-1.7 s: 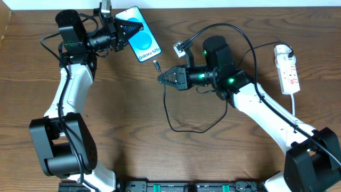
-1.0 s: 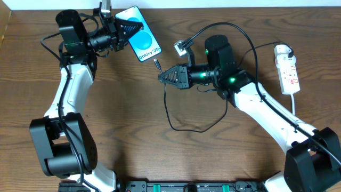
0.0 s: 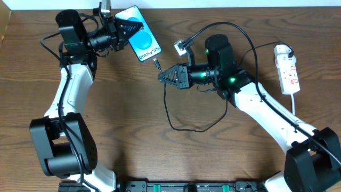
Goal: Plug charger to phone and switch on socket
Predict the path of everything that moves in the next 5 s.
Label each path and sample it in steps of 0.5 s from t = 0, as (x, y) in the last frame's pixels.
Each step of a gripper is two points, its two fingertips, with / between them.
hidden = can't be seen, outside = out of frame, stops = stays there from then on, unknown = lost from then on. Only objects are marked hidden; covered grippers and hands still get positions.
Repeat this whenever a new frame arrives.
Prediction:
robot's left gripper: (144, 26)/(144, 26) (144, 28)/(144, 27) (148, 29)/(148, 28) stops

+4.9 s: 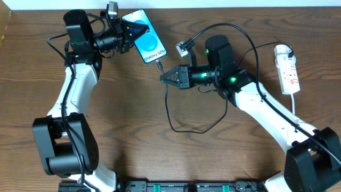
blue Galaxy phone: (144, 36) (144, 36) (144, 36) (145, 36) (149, 37) (149, 38) (150, 40) (149, 40) (149, 38) (139, 32) (138, 30)
robot's left gripper: (150, 29)/(150, 29) (150, 29)/(150, 28) (149, 28)/(149, 28) (149, 28)/(149, 28) (155, 30)/(155, 29) (156, 32)/(156, 32) (157, 33)/(157, 33) (156, 33)/(156, 33) (156, 31)/(156, 30) (143, 24)/(143, 24) (143, 24)/(143, 23)
robot's right gripper: (163, 77)/(163, 77) (163, 77)/(163, 77) (163, 76)/(163, 76) (163, 76)/(163, 76) (162, 75)/(162, 75) (164, 76)/(164, 76) (163, 77)/(163, 77) (163, 71)/(163, 71) (164, 69)/(164, 69) (162, 72)/(162, 72) (160, 74)/(160, 74)

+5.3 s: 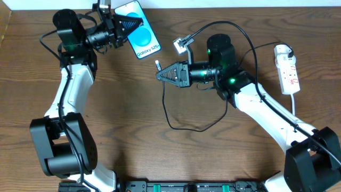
blue Galaxy phone: (138, 30) (139, 26) (142, 27) (144, 28) (144, 28) (144, 28) (144, 28) (144, 29) (145, 30) stops
robot's left gripper: (144, 23)/(144, 22) (146, 19)/(146, 19) (151, 21)/(151, 20) (151, 21)/(151, 20) (151, 21)/(151, 20) (151, 21)/(151, 21) (151, 21)/(151, 21) (151, 21)/(151, 21) (152, 23)/(152, 23) (154, 24)/(154, 24) (154, 25)/(154, 25)

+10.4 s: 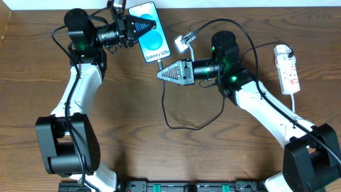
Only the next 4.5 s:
blue Galaxy phone: (150, 32) (150, 32) (151, 32) (152, 32) (155, 35) (158, 37) (156, 46) (158, 56) (160, 62) (160, 63)
black charger cable: (201, 127) (201, 127) (201, 127) (201, 128) (201, 128) (201, 128) (200, 130) (203, 135) (206, 141) (208, 142)
robot's left gripper: (158, 26)/(158, 26) (158, 26)/(158, 26) (161, 27)/(161, 27) (161, 27)/(161, 26) (164, 26)/(164, 25) (169, 33)/(169, 33) (166, 45)/(166, 44) (166, 54)/(166, 54) (166, 60)/(166, 59) (165, 61)/(165, 61)
robot's right gripper: (161, 73)/(161, 73) (161, 73)/(161, 73) (161, 73)/(161, 73) (161, 72)/(161, 72) (162, 70)/(162, 70) (166, 63)/(167, 63) (169, 70)/(174, 71) (179, 77)/(192, 79) (184, 81)/(201, 83) (185, 81)/(203, 84)

